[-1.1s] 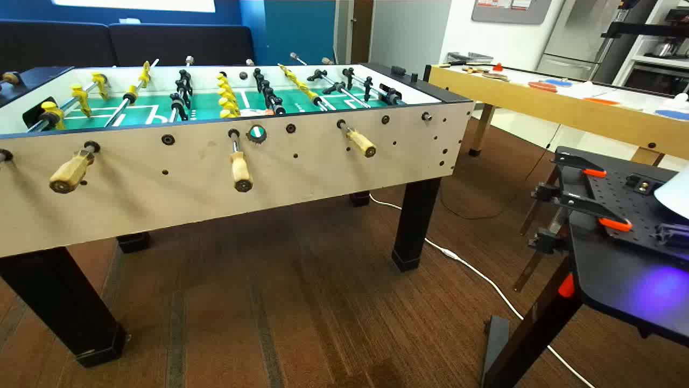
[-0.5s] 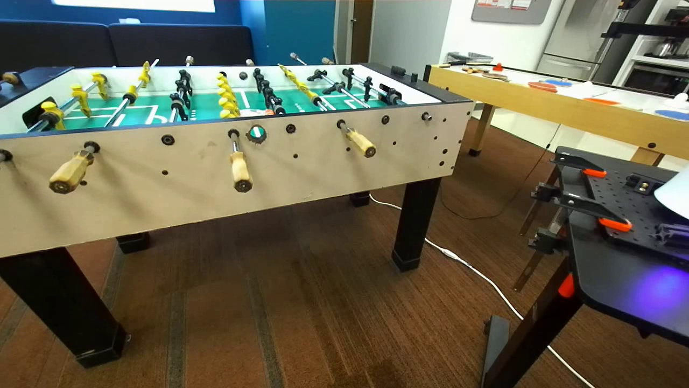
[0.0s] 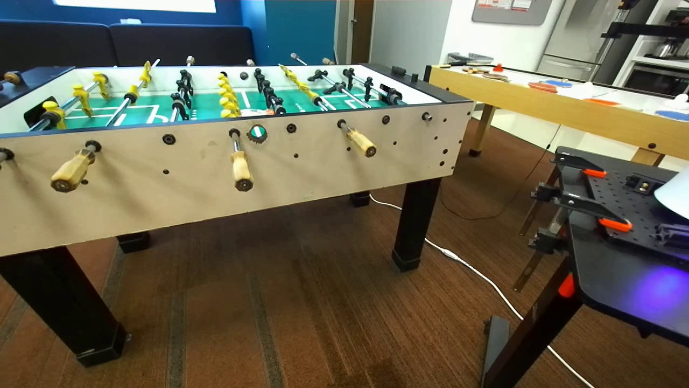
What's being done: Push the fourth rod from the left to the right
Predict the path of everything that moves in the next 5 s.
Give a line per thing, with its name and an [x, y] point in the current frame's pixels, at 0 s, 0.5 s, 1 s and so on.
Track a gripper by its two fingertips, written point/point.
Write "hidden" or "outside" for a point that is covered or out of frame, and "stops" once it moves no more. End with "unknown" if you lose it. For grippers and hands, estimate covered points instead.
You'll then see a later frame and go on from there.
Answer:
gripper: outside [411, 51]/[390, 44] [377, 76]/[351, 71] [361, 100]/[331, 92] [314, 141]/[279, 130] [283, 155]/[245, 141] [267, 162]/[228, 148] [260, 173]/[220, 158] [258, 178]/[218, 165] [250, 184]/[231, 179] [250, 181]/[232, 175]

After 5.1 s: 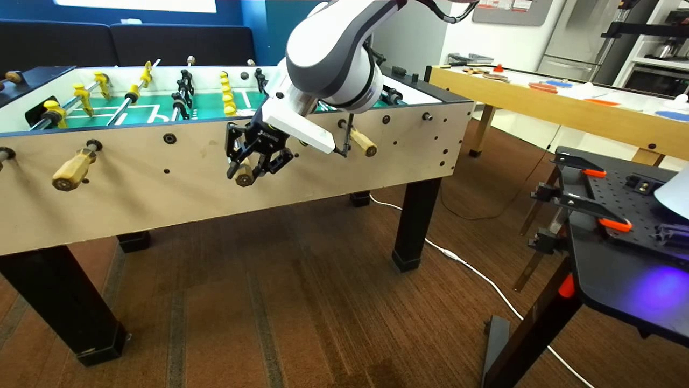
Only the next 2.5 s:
gripper: [249, 180]/[232, 174] [248, 173]/[231, 167] [246, 166]/[230, 160] [246, 163]/[230, 158] [251, 143]/[225, 132] [252, 95]/[212, 76]

